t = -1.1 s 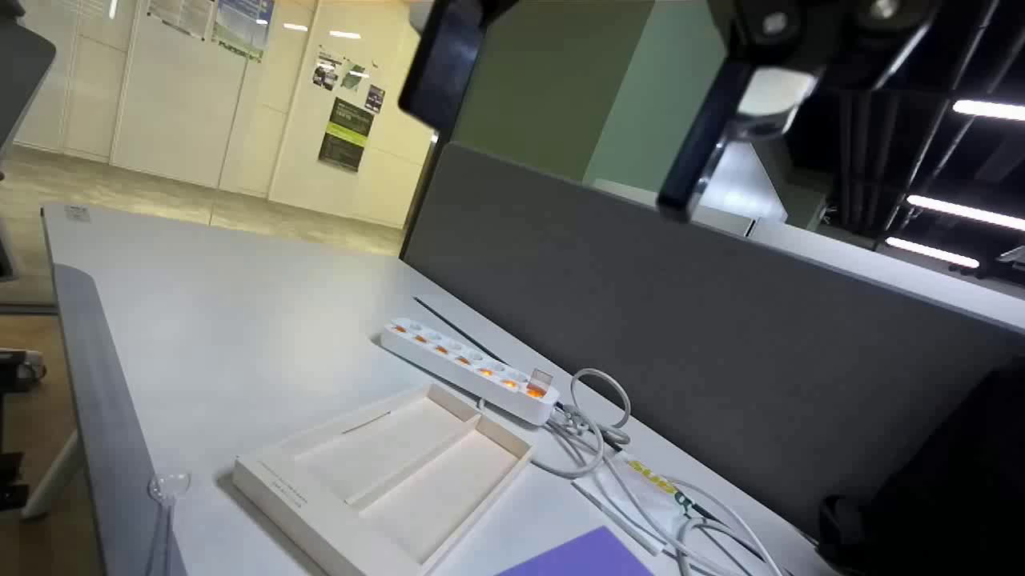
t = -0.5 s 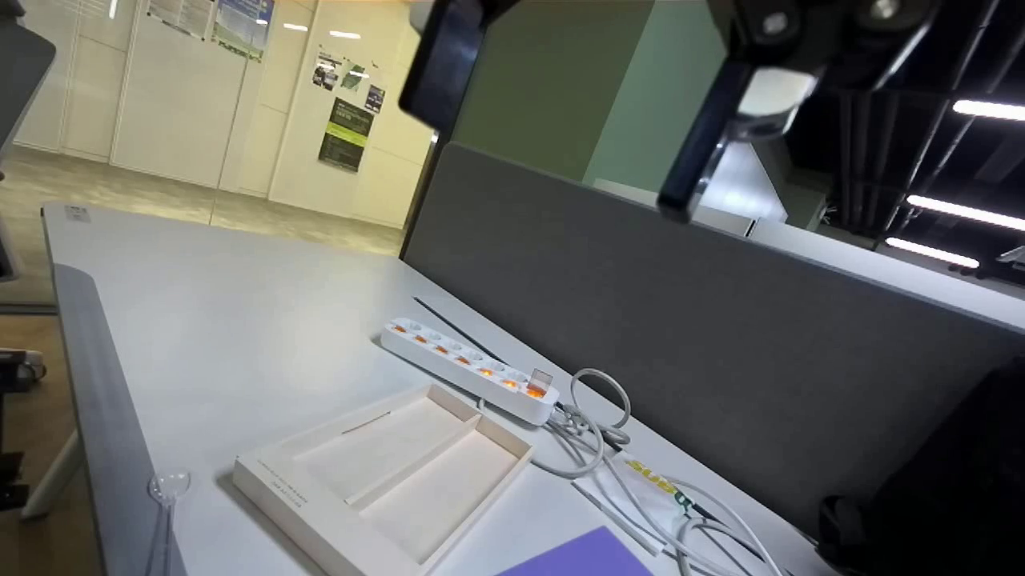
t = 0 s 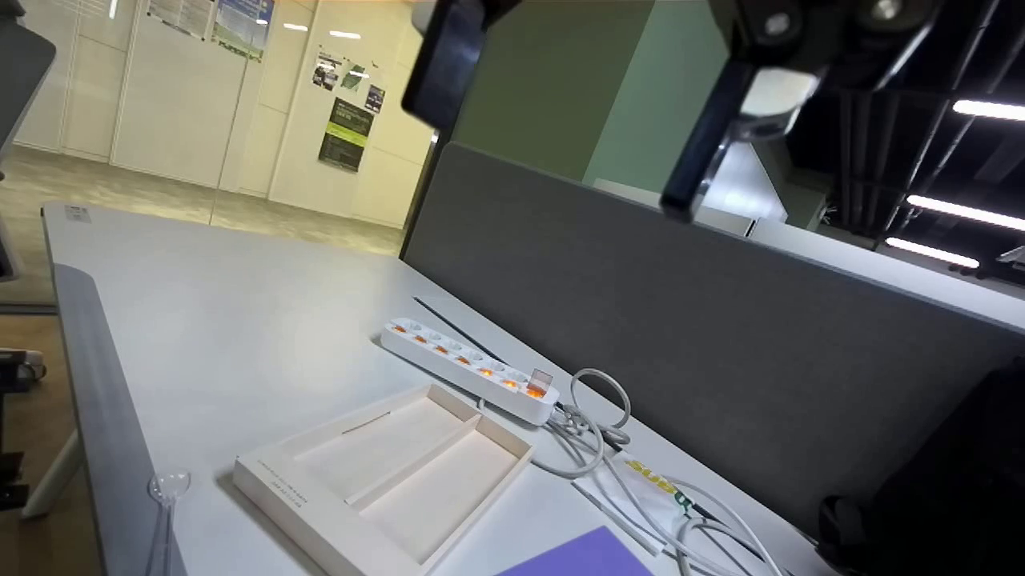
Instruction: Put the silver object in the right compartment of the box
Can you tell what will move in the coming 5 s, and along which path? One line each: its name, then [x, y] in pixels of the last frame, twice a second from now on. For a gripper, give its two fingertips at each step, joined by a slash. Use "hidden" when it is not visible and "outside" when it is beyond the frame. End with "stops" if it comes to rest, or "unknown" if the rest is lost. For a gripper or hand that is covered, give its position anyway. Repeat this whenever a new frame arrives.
gripper: [673, 201]/[440, 119] [900, 274]/[651, 212] [957, 507]/[718, 394] outside/[648, 527] outside/[598, 541] outside/[599, 570] outside outside outside outside outside/[552, 565]

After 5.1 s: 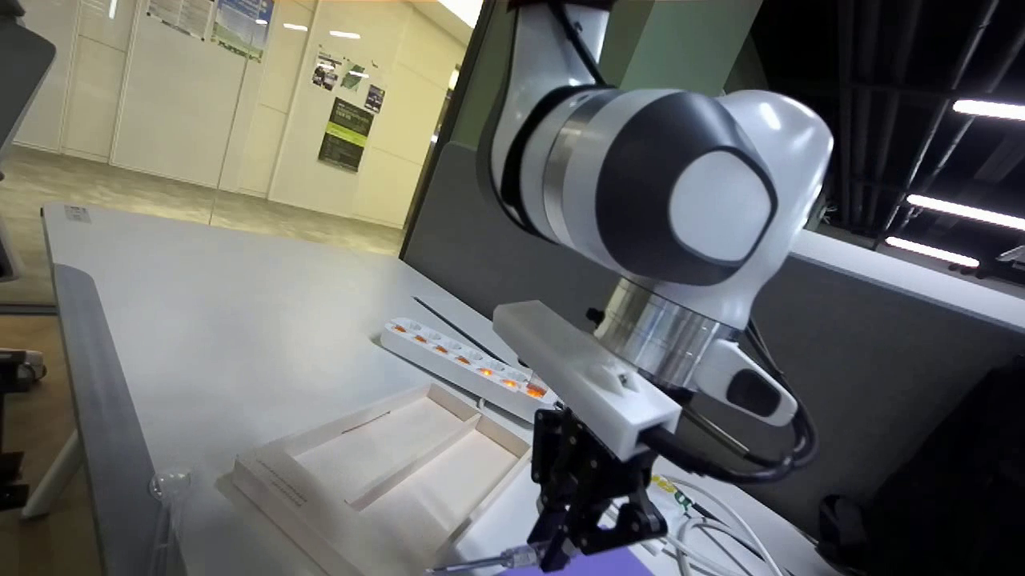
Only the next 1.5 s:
silver screwdriver with clear handle: [512, 558] [430, 507] [392, 510] [400, 510]
gripper: [551, 566]/[540, 549] [467, 511]/[458, 497] [429, 513]/[420, 501] [451, 522]/[421, 480]

